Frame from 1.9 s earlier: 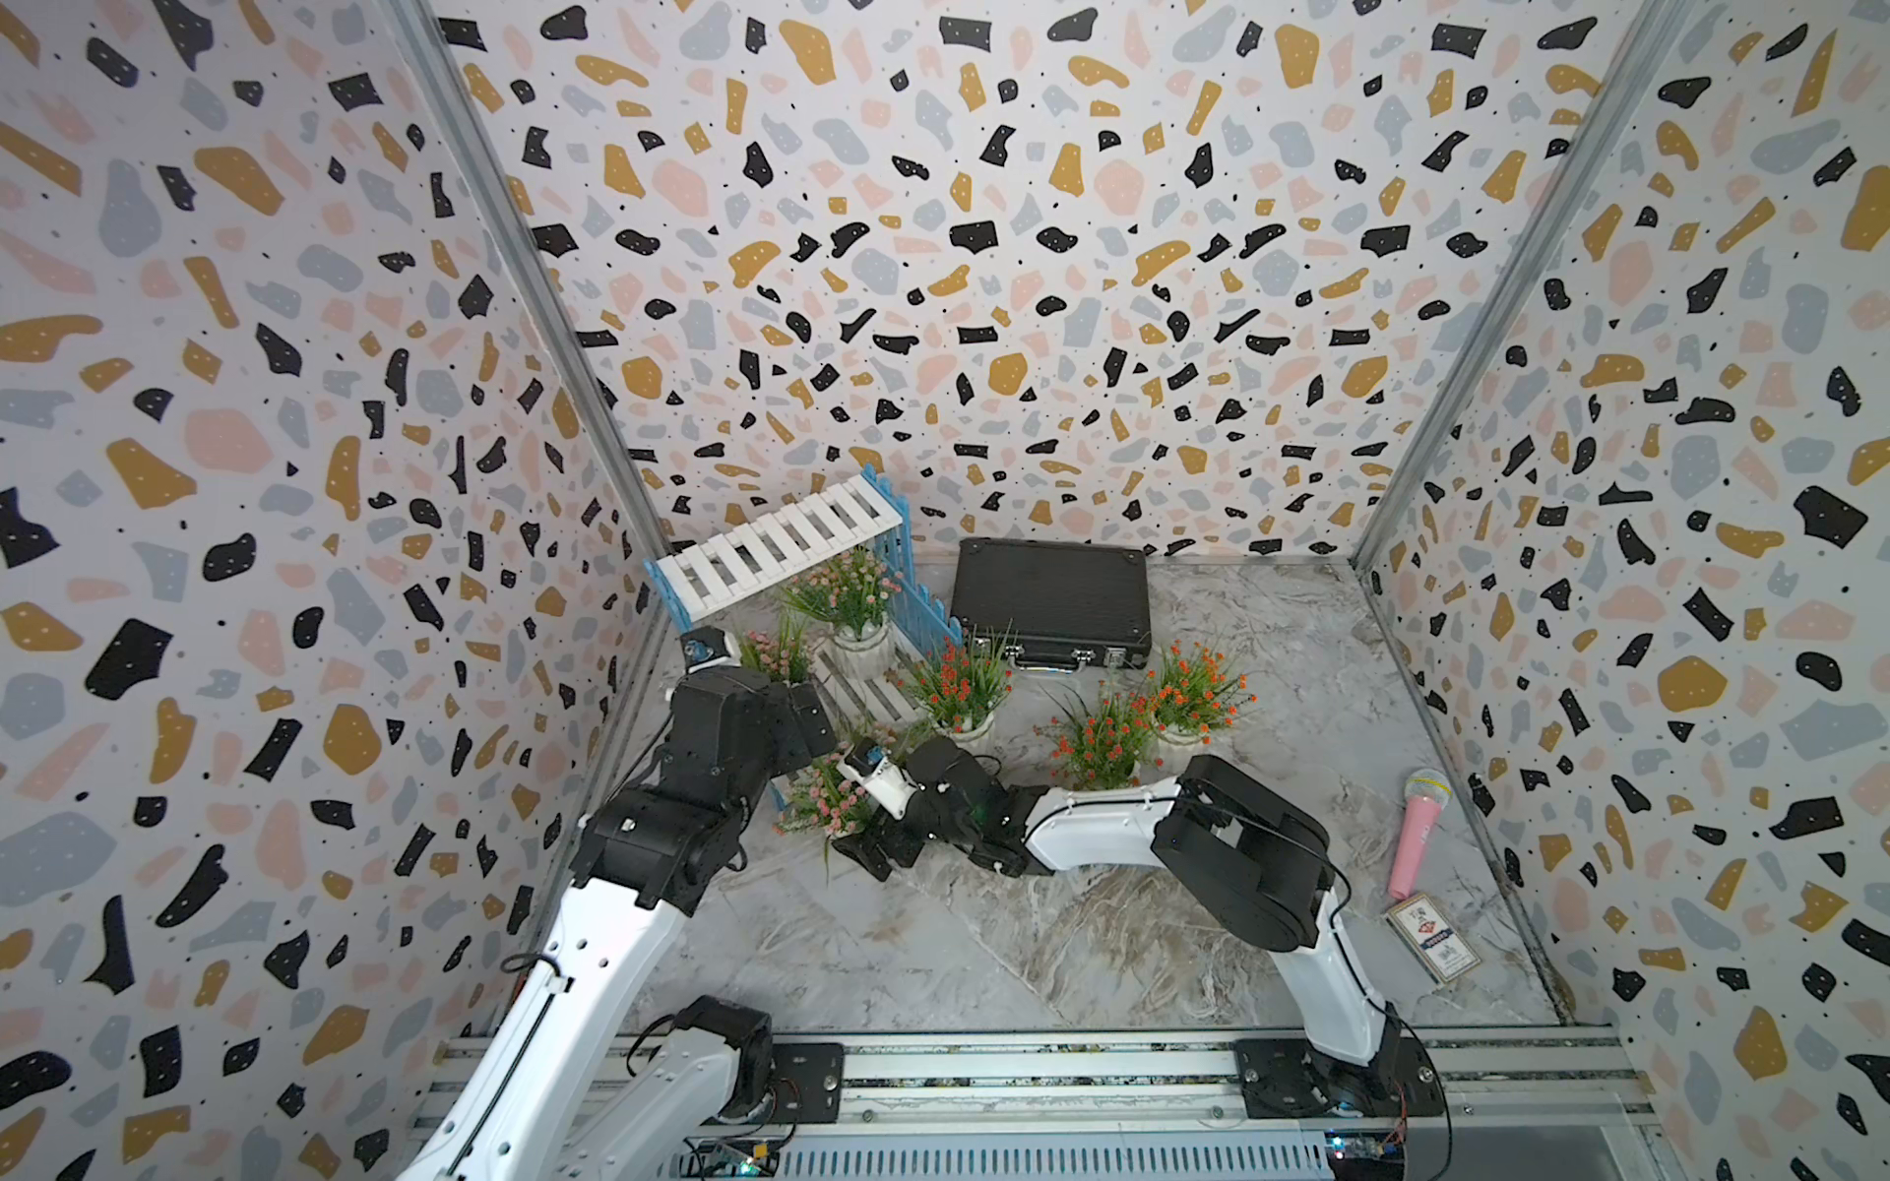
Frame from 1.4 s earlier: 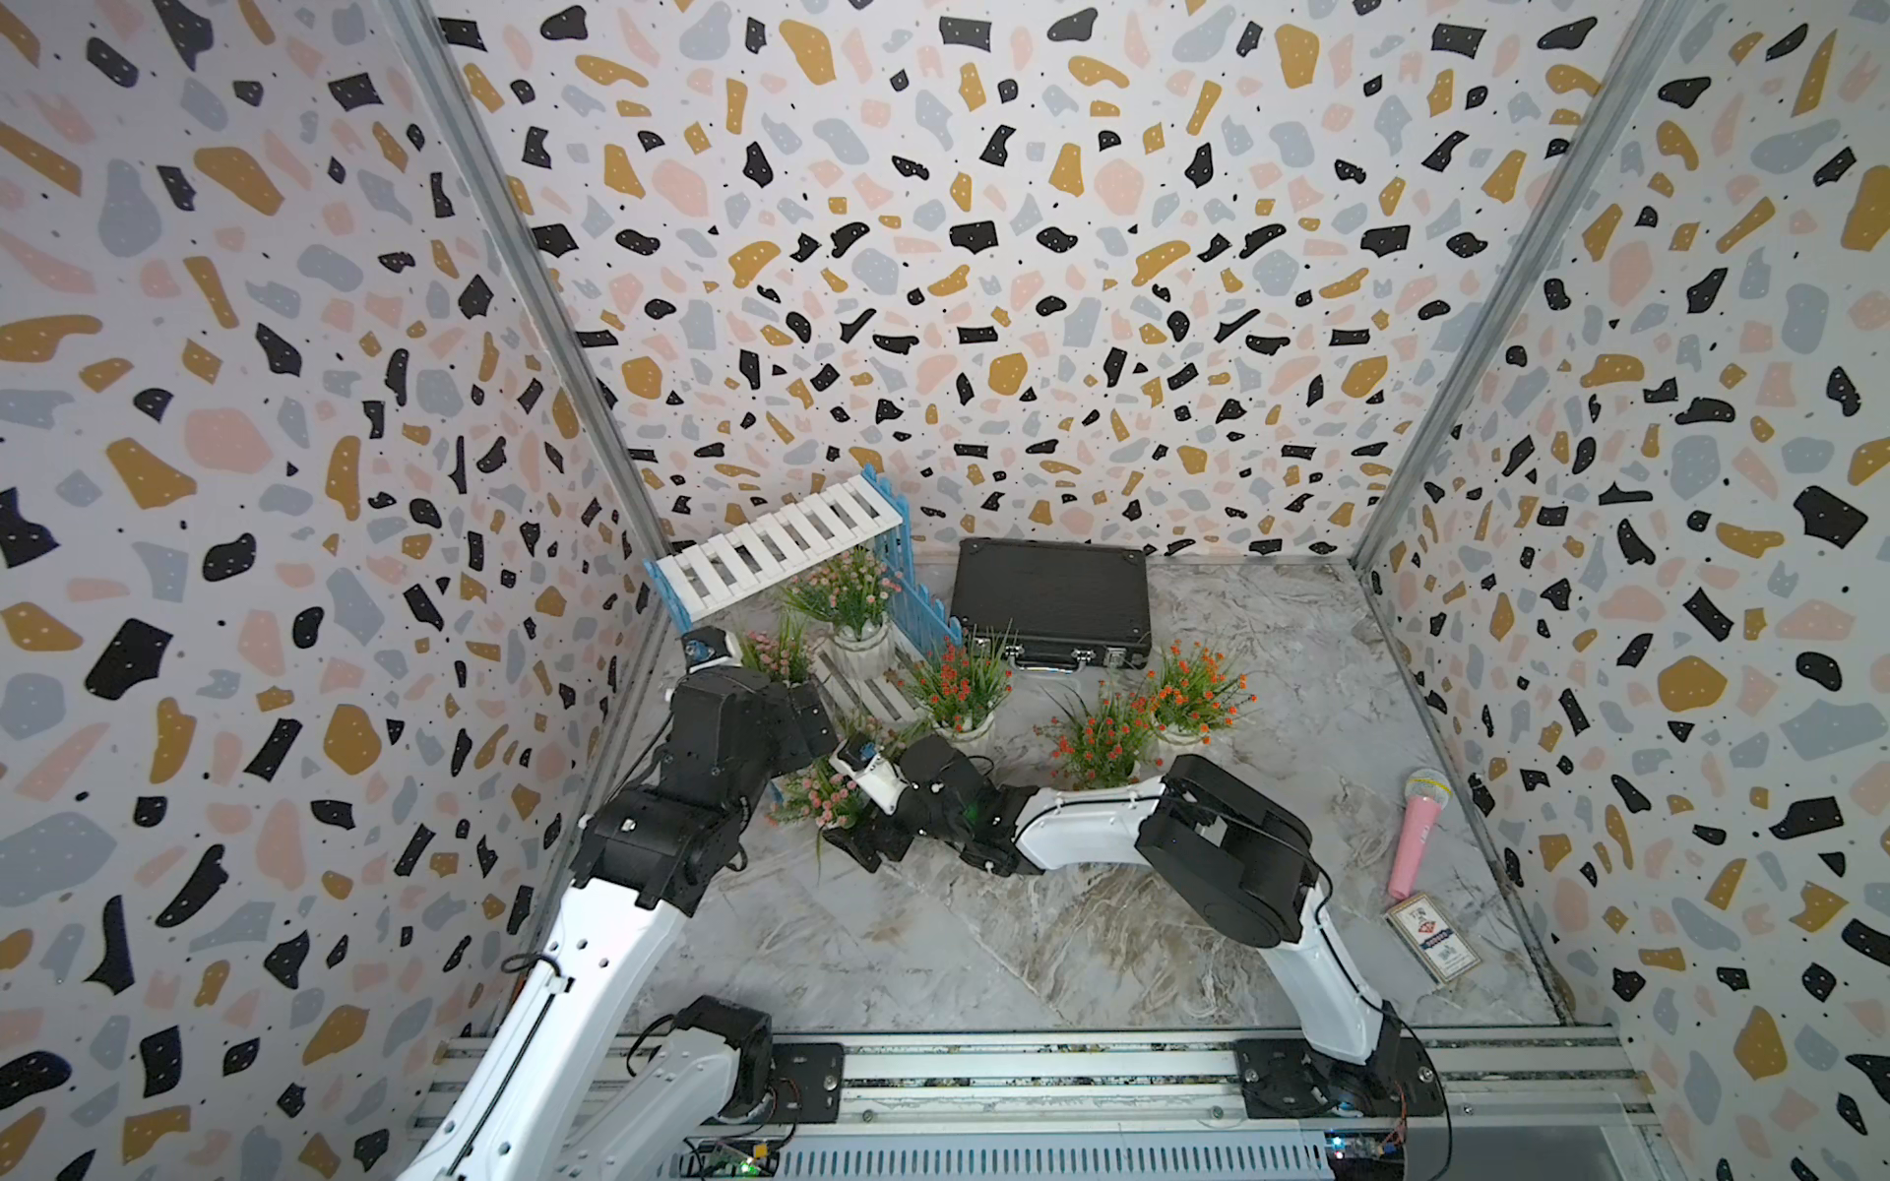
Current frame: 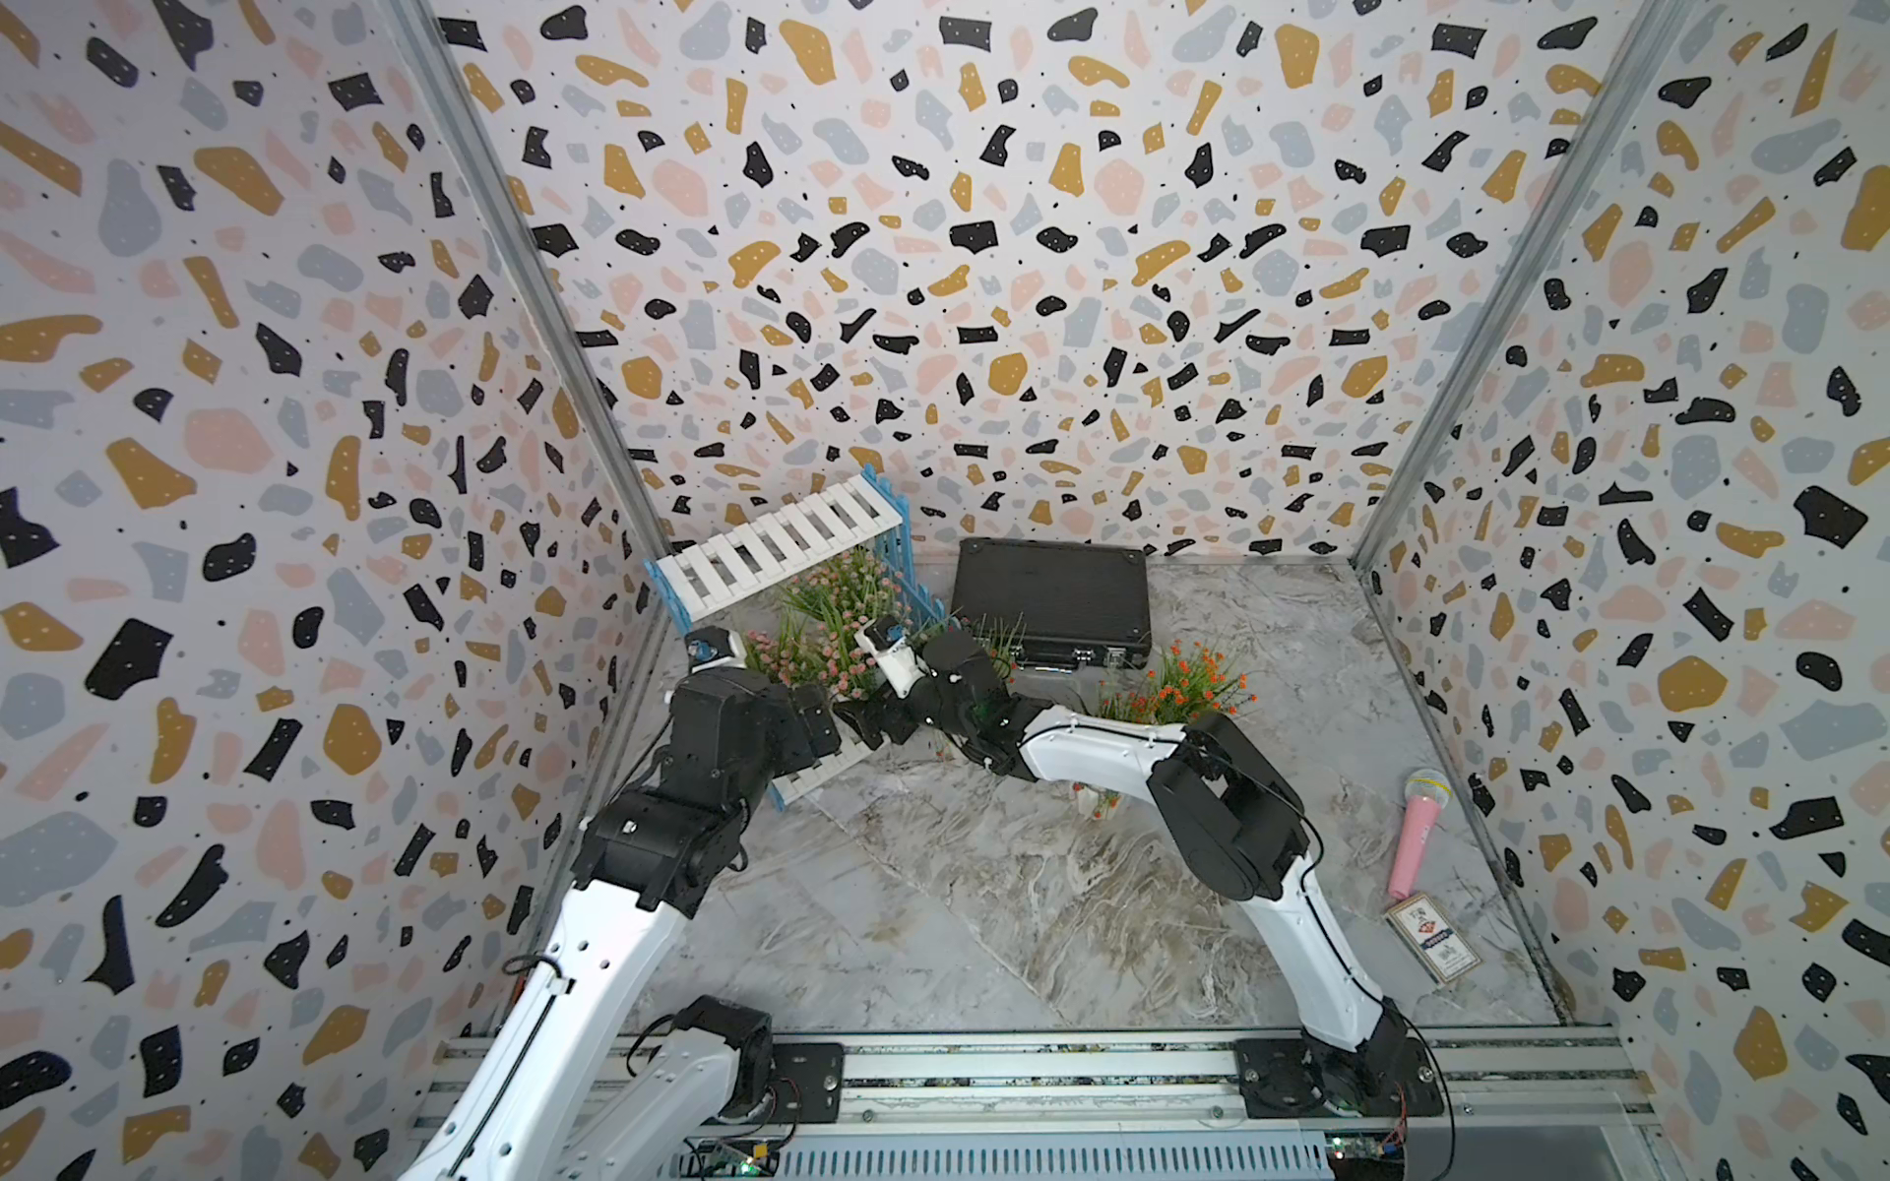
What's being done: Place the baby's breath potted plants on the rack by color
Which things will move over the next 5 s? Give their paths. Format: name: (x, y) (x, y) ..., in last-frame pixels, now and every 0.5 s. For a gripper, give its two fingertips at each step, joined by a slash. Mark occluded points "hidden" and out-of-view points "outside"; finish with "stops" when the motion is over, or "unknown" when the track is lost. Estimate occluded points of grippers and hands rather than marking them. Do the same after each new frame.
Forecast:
robot's left gripper: (733, 723)/(817, 696) (731, 723)/(816, 695) (732, 724)/(816, 696) (733, 724)/(818, 696) (733, 724)/(817, 697) (734, 724)/(818, 697) (784, 726)/(866, 710) (894, 749)/(969, 764) (940, 727)/(1008, 748) (942, 701)/(1009, 717) (947, 689)/(1014, 700)
robot's right gripper: (833, 704)/(878, 659) (828, 707)/(871, 664) (826, 714)/(870, 668) (834, 710)/(878, 660) (871, 686)/(916, 637) (940, 577)/(982, 552) (1006, 622)/(1064, 596) (1058, 615)/(1112, 599) (1074, 634)/(1125, 617) stops

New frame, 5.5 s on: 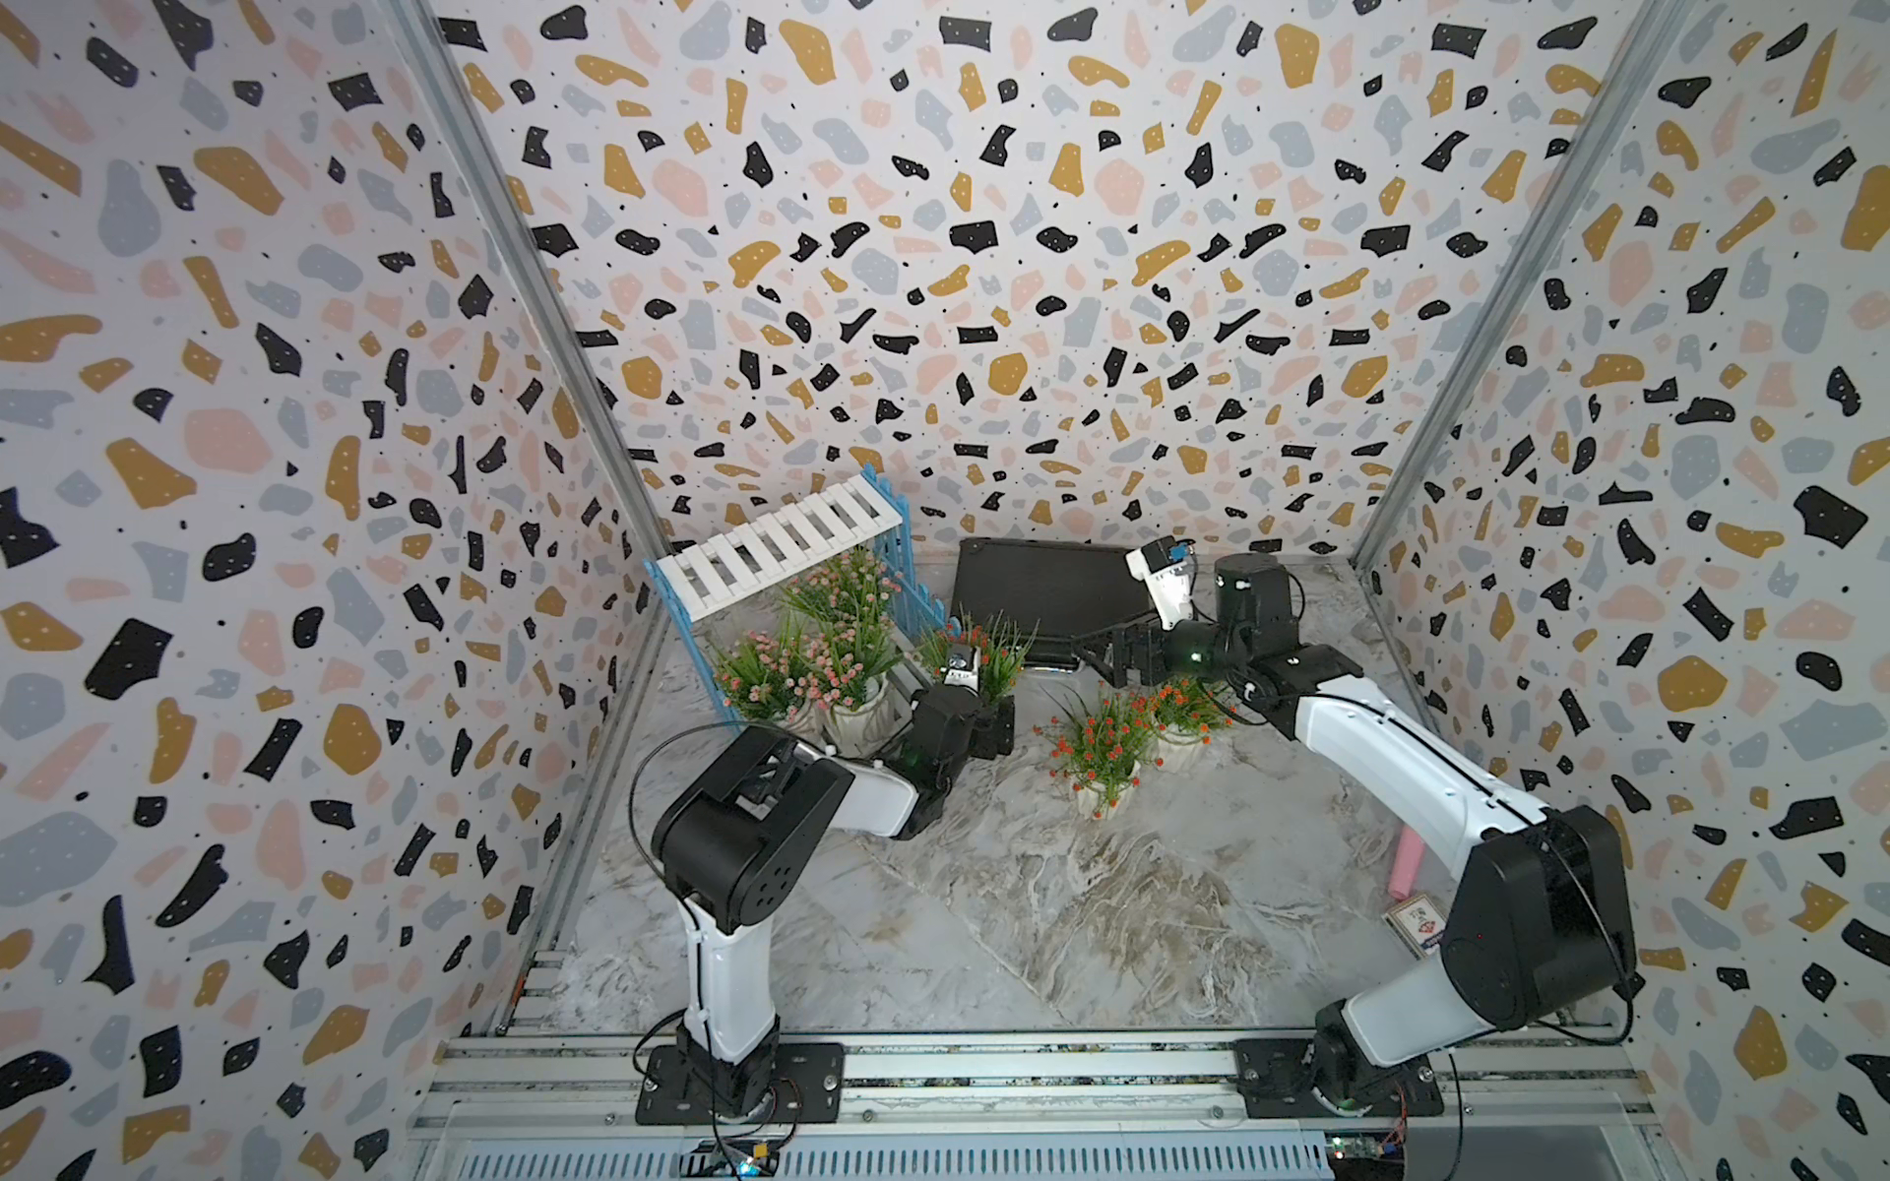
pink-flowered potted plant: (850, 676) (850, 676) (850, 676) (850, 676) (852, 679) (855, 685) (865, 700) (870, 728) (889, 741) (918, 735) (924, 735)
red-flowered potted plant: (974, 676) (967, 726) (916, 781) (882, 819) (869, 833) (865, 835) (859, 836) (862, 836) (865, 839) (871, 839) (880, 830)
blue and white slatted rack: (809, 632) (809, 632) (809, 632) (809, 632) (812, 633) (816, 636) (827, 647) (835, 670) (859, 685) (898, 682) (904, 682)
pink-flowered potted plant: (771, 682) (771, 682) (771, 682) (771, 682) (772, 685) (775, 691) (783, 706) (785, 732) (806, 741) (845, 726) (850, 723)
pink-flowered potted plant: (850, 602) (850, 602) (850, 602) (850, 602) (852, 605) (855, 609) (862, 623) (873, 649) (898, 664) (945, 661) (954, 658)
robot's left gripper: (952, 693)/(1012, 703) (952, 726)/(1010, 743) (900, 779)/(963, 797) (857, 823)/(922, 839) (847, 840)/(912, 856) (841, 842)/(907, 857) (836, 837)/(904, 852) (838, 835)/(906, 850) (847, 833)/(915, 851) stops
robot's right gripper: (1074, 644)/(1120, 625) (1073, 649)/(1119, 631) (1021, 633)/(1061, 617) (962, 642)/(1001, 617) (938, 644)/(971, 621) (934, 642)/(948, 633) (954, 654)/(962, 649) (968, 685)/(976, 679) (998, 709)/(1007, 705) (1034, 726)/(1044, 723) (1017, 714)/(1073, 704)

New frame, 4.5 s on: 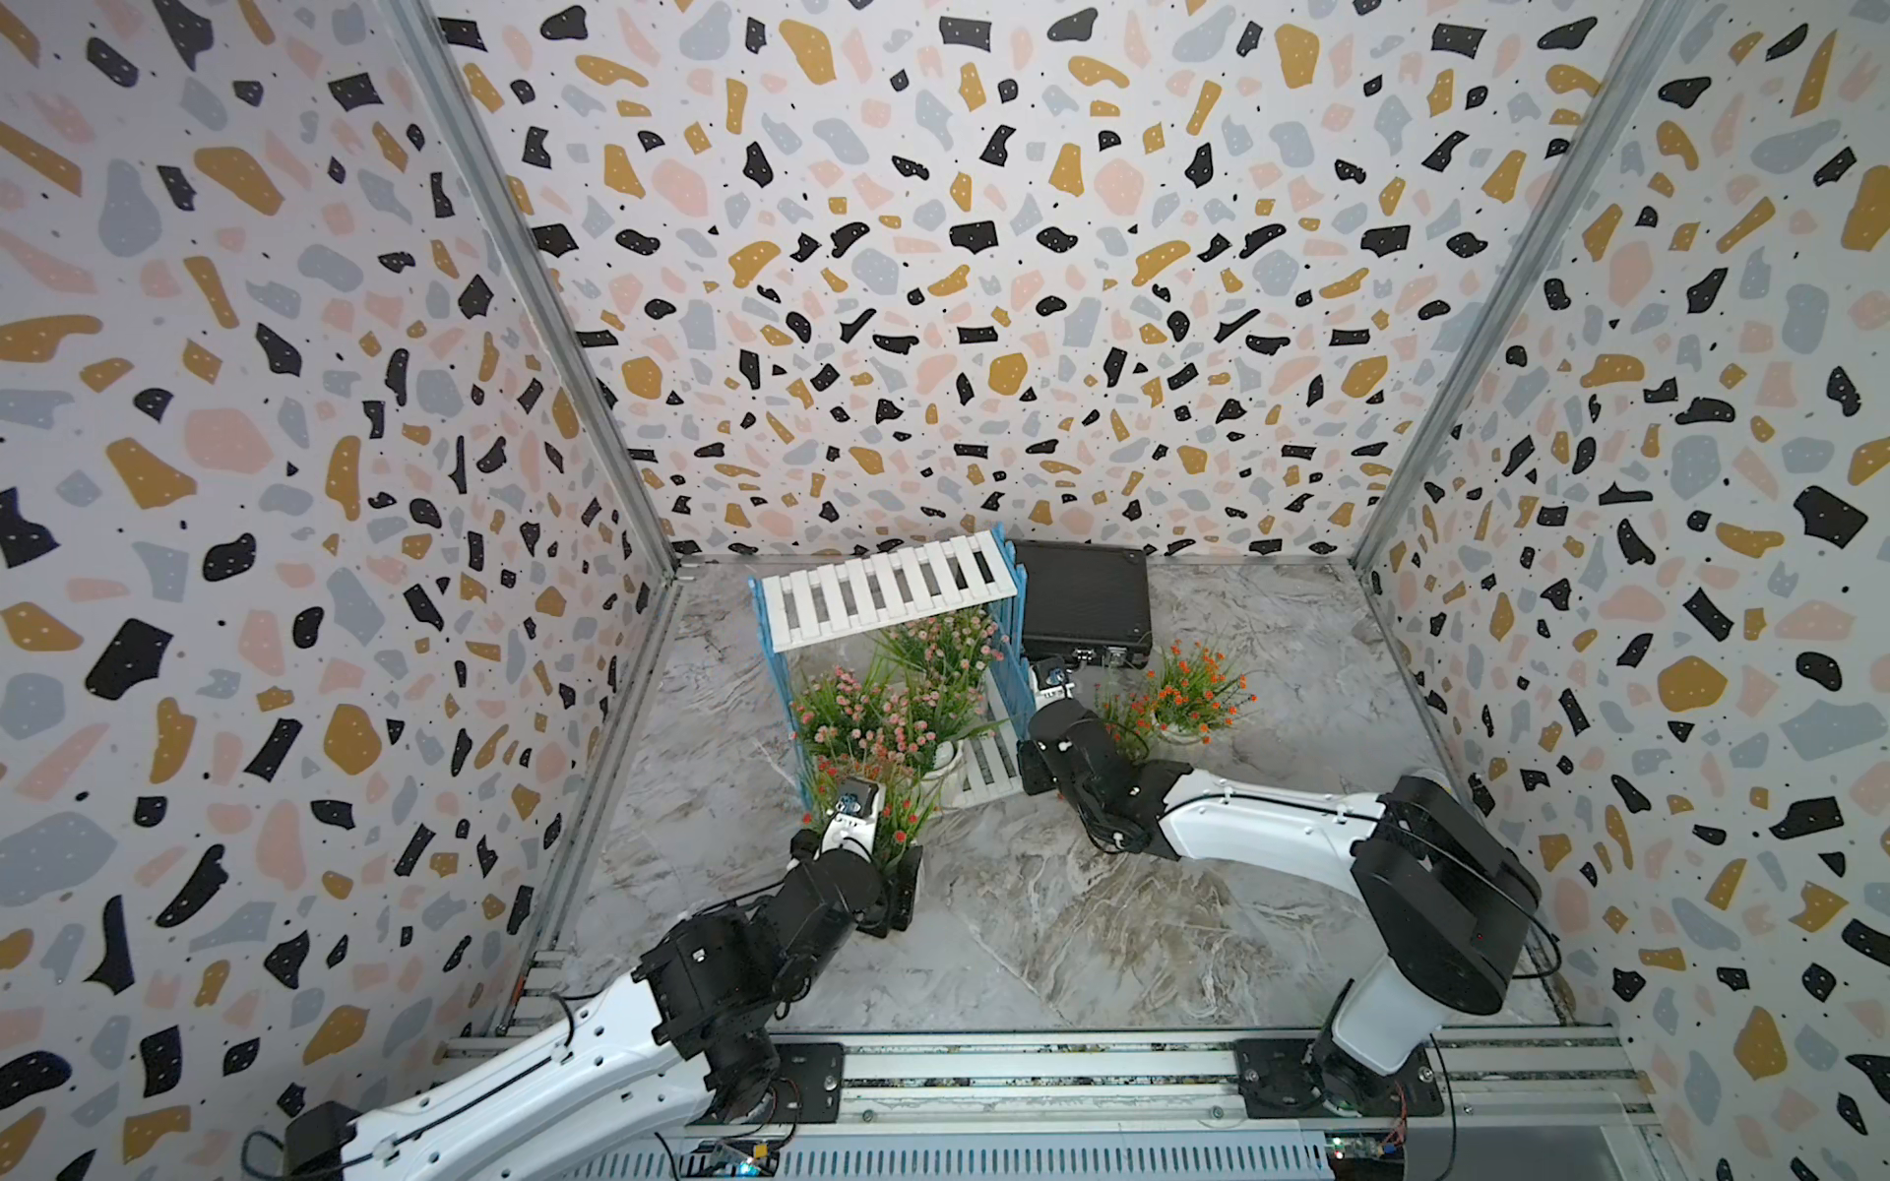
red-flowered potted plant: (871, 839) (880, 830) (890, 758) (850, 609) (818, 524) (793, 497) (791, 507) stops
robot's left gripper: (850, 830)/(918, 850) (856, 821)/(925, 843) (877, 758)/(953, 781) (828, 609)/(921, 620) (783, 534)/(871, 536) (763, 511)/(847, 507) (768, 525)/(849, 524) (760, 525)/(845, 522) (751, 519)/(842, 514) (742, 521)/(837, 515) (731, 544)/(829, 538)
robot's right gripper: (1034, 726)/(1044, 723) (1017, 714)/(1073, 704) (1064, 689)/(1125, 678) (1077, 706)/(1137, 694) (1086, 712)/(1146, 700) (1096, 717)/(1156, 704) (1094, 717)/(1154, 704) (1091, 723)/(1150, 709) (1083, 726)/(1149, 710) (1078, 734)/(1151, 713) (1069, 753)/(1143, 723)

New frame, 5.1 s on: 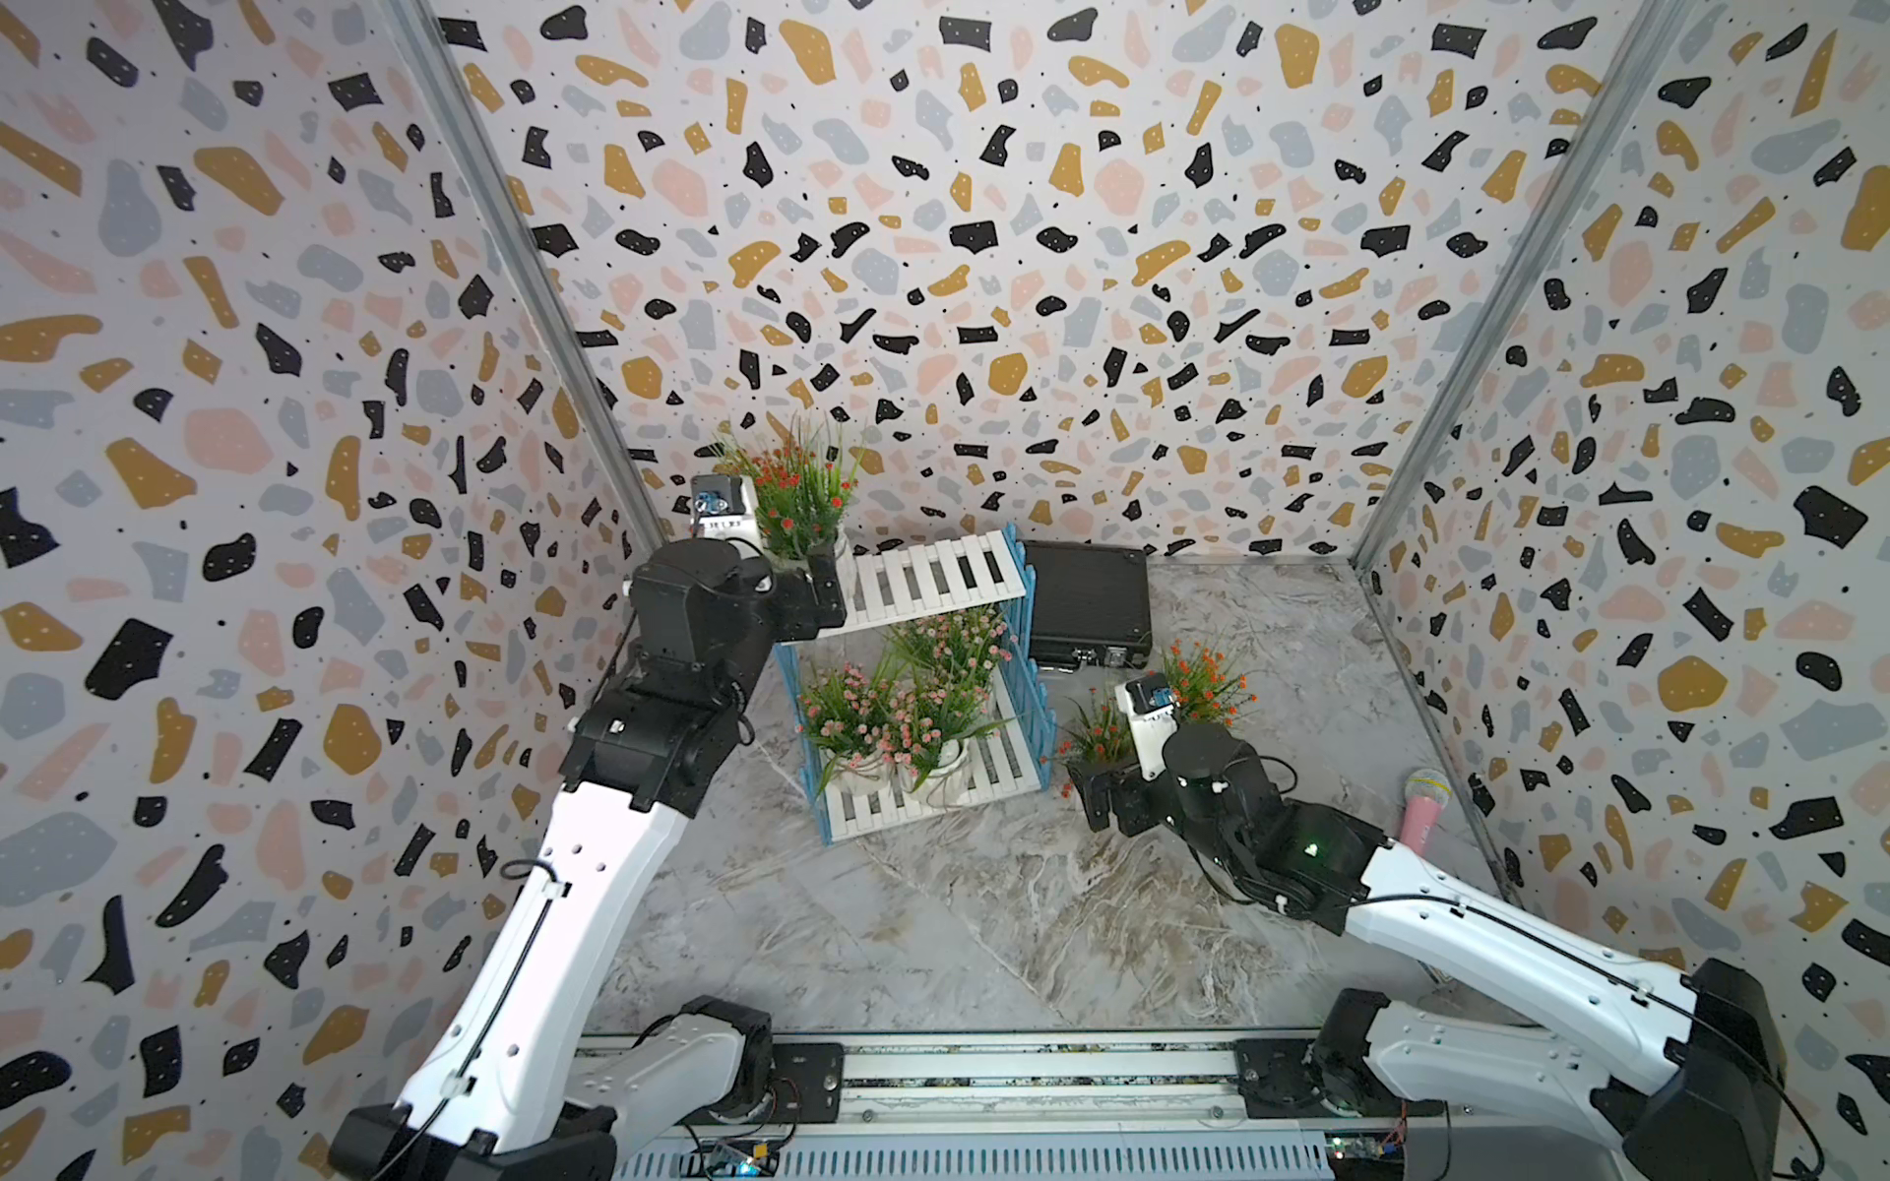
robot's left gripper: (731, 556)/(828, 549) (809, 630)/(898, 637) (914, 722)/(993, 752) (1012, 793)/(1075, 845) (1061, 801)/(1120, 855) (1082, 774)/(1143, 824) (1073, 770)/(1135, 816) (1083, 744)/(1147, 786) stops
robot's right gripper: (1072, 764)/(1145, 735) (1103, 830)/(1174, 803) (1143, 799)/(1212, 793) (1165, 777)/(1224, 790) (1177, 769)/(1232, 785) stops

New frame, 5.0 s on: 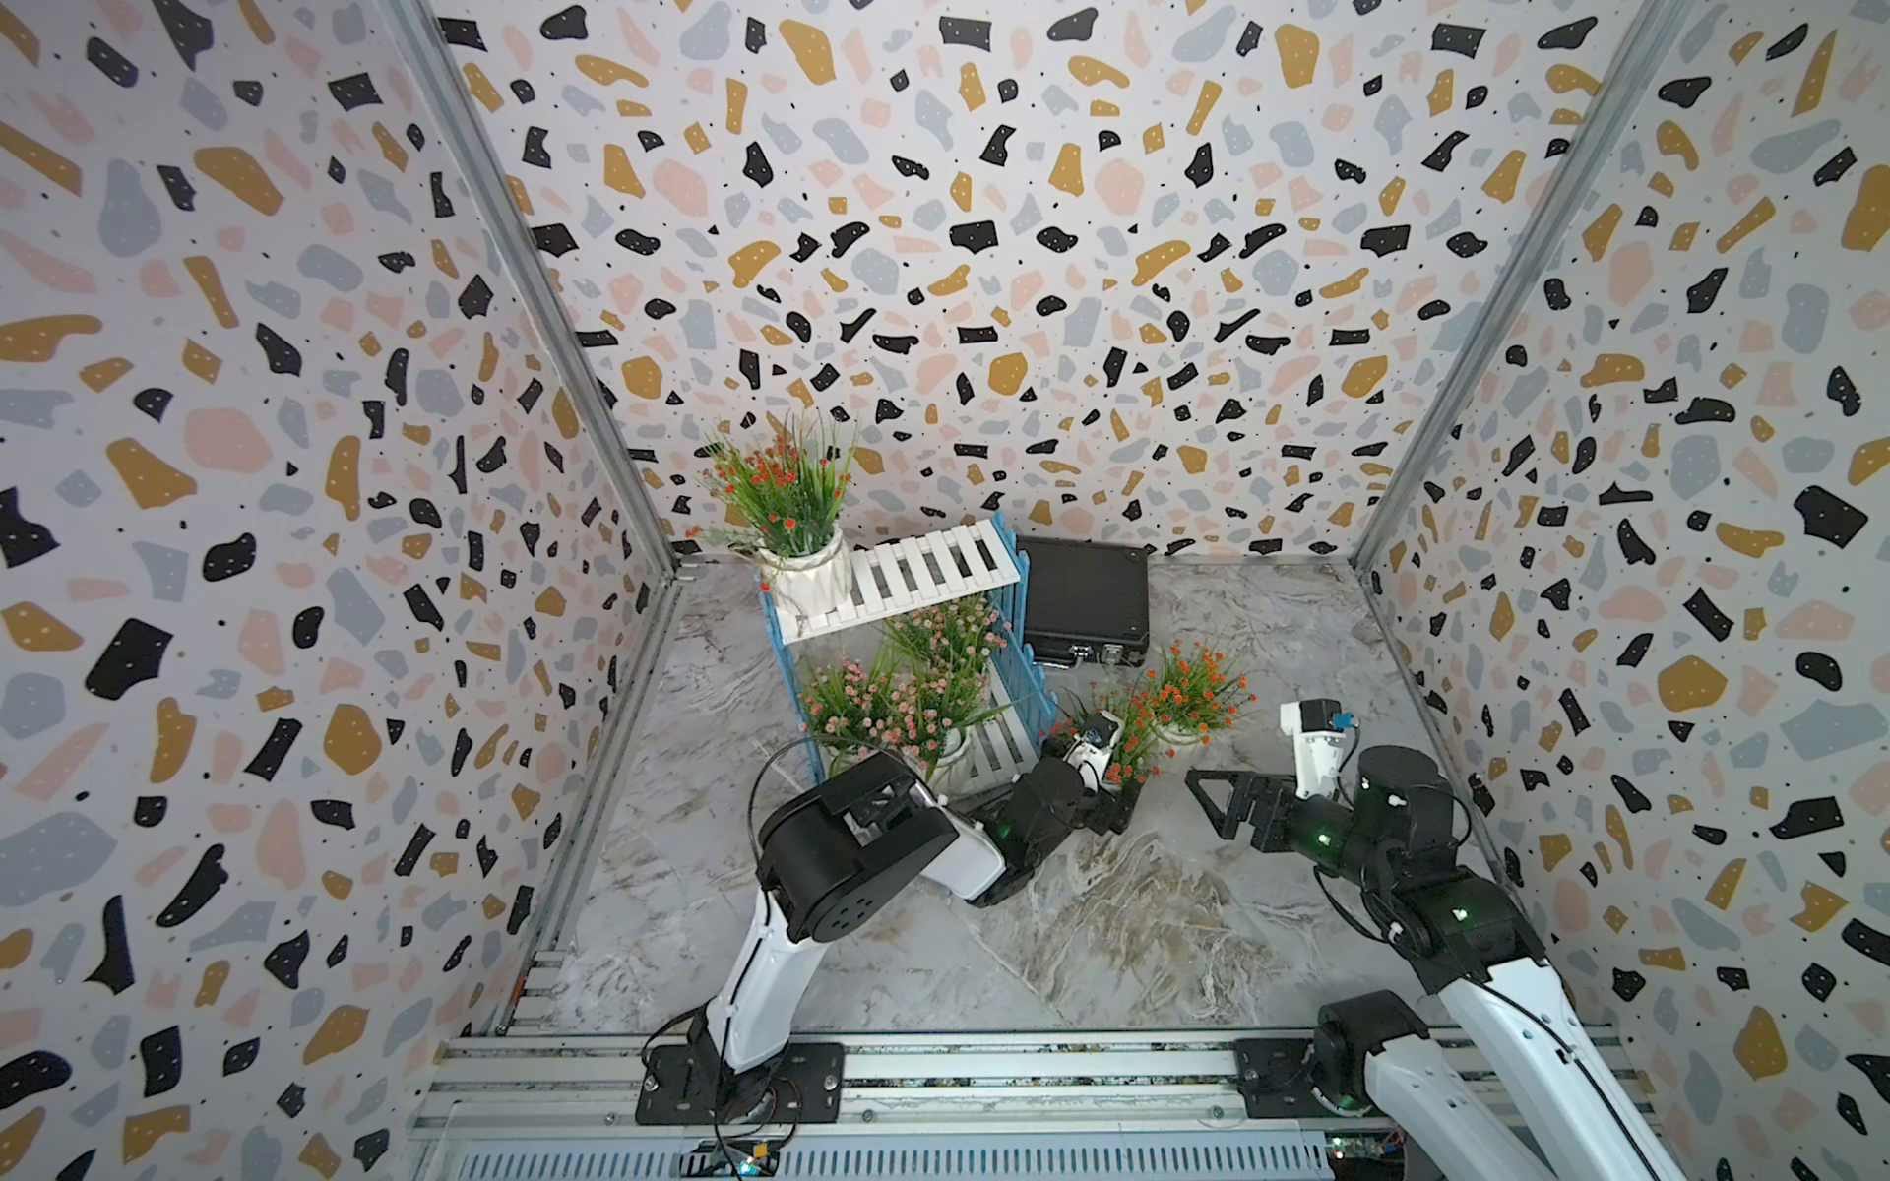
red-flowered potted plant: (1107, 759) (1116, 809) (1101, 791) (1083, 733) (1060, 647) (992, 567) (924, 487) (904, 483) stops
robot's left gripper: (1094, 739)/(1147, 775) (1102, 782)/(1154, 827) (1090, 766)/(1144, 809) (1073, 728)/(1133, 768) (1015, 643)/(1084, 670) (925, 531)/(1000, 543) (896, 510)/(967, 521) (877, 498)/(947, 505) (868, 506)/(941, 513) (859, 494)/(944, 500) (860, 490)/(946, 498)
robot's right gripper: (1189, 776)/(1244, 780) (1199, 779)/(1256, 782) (1220, 785)/(1285, 788) stops

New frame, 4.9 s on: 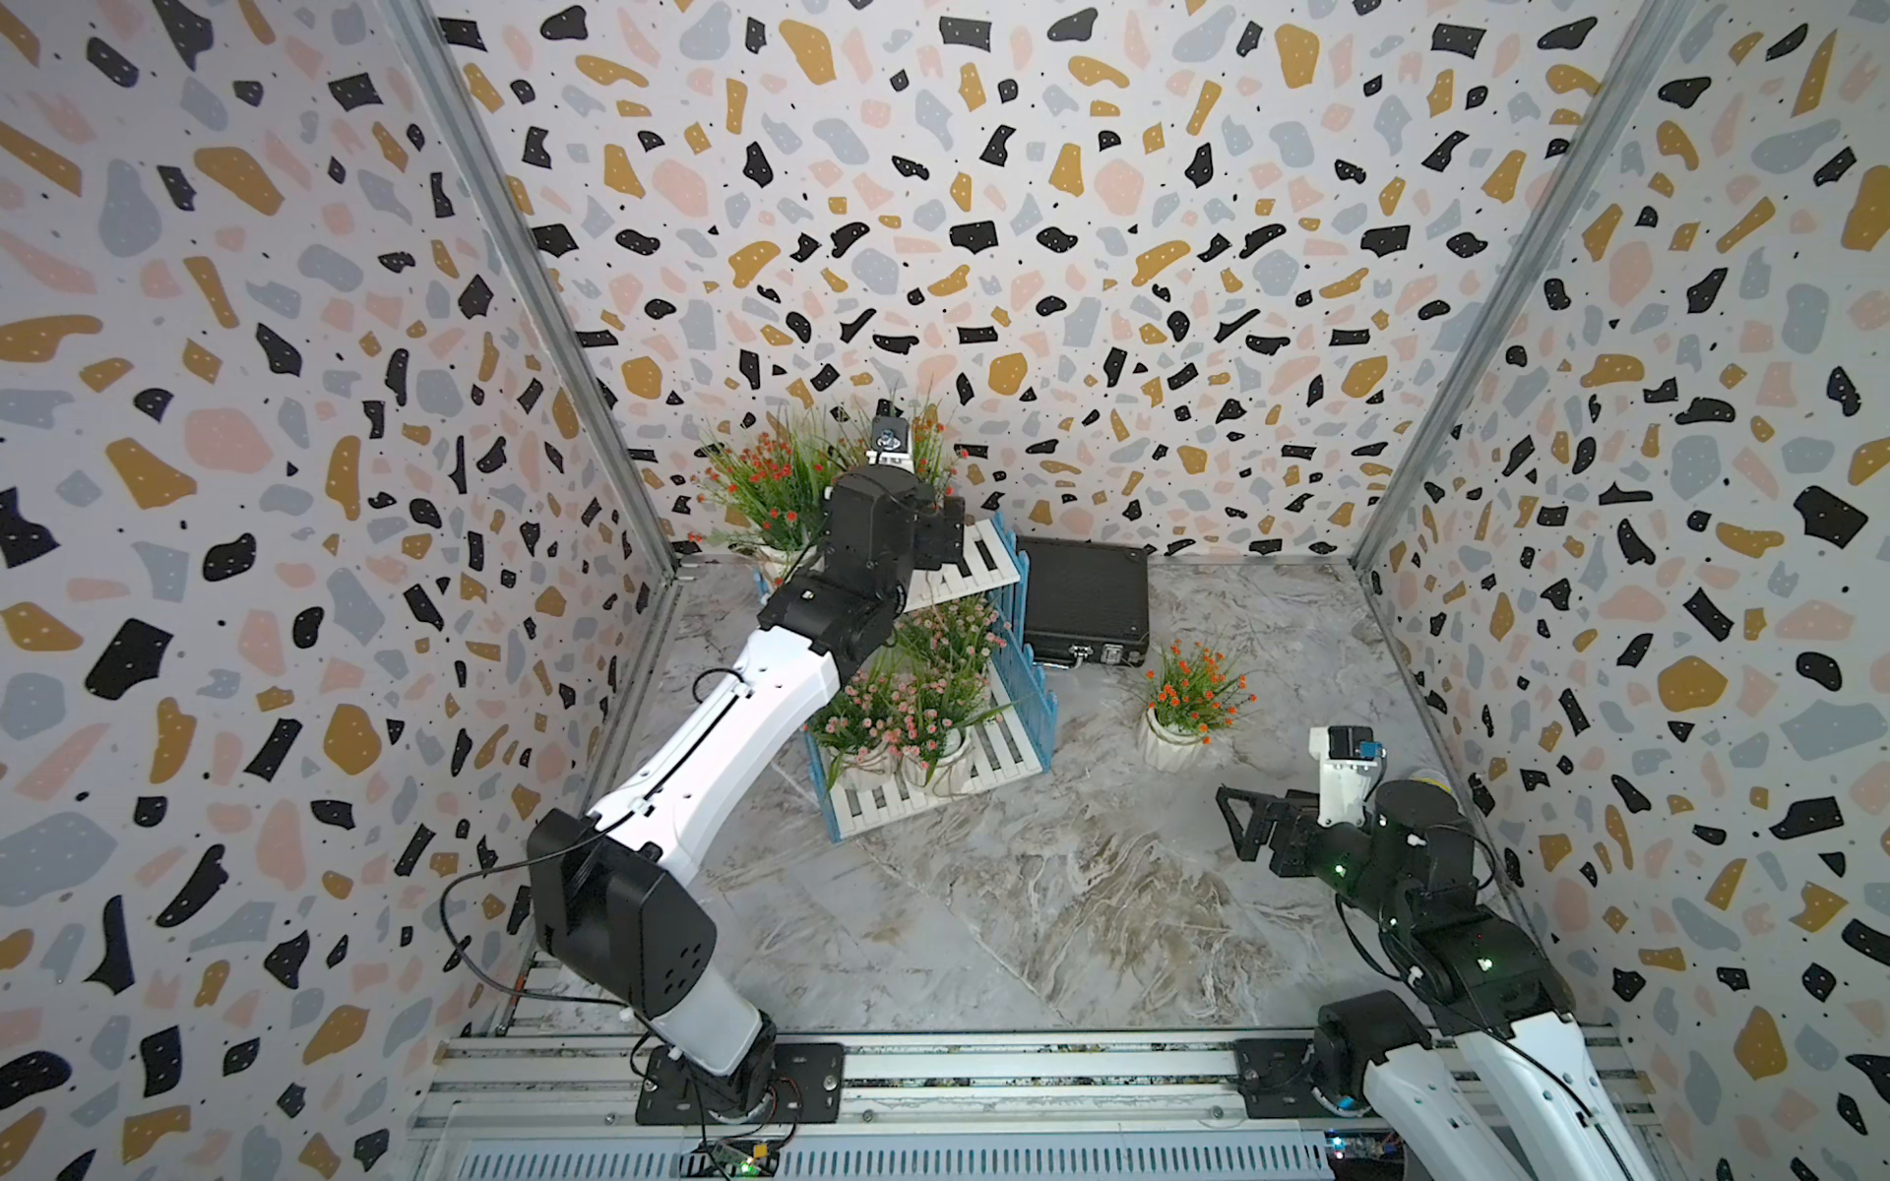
red-flowered potted plant: (1187, 703) (1187, 703) (1187, 703) (1184, 703) (1179, 699) (1174, 695) (1170, 691) (1172, 691) (1175, 689) (1152, 709) (1134, 717)
robot's left gripper: (859, 492)/(945, 499) (865, 486)/(956, 496) (890, 485)/(985, 505) (936, 569)/(1029, 607) (905, 666)/(993, 704) (890, 707)/(975, 747) (884, 715)/(968, 756) (885, 725)/(968, 765) stops
robot's right gripper: (1219, 793)/(1285, 796) (1214, 790)/(1279, 793) (1184, 784)/(1248, 790) (1161, 773)/(1228, 769) (1142, 745)/(1208, 734) (1134, 726)/(1199, 717) (1132, 706)/(1197, 699) (1133, 701)/(1197, 696) (1134, 701)/(1193, 697) (1122, 720)/(1171, 708) (1100, 744)/(1142, 725)

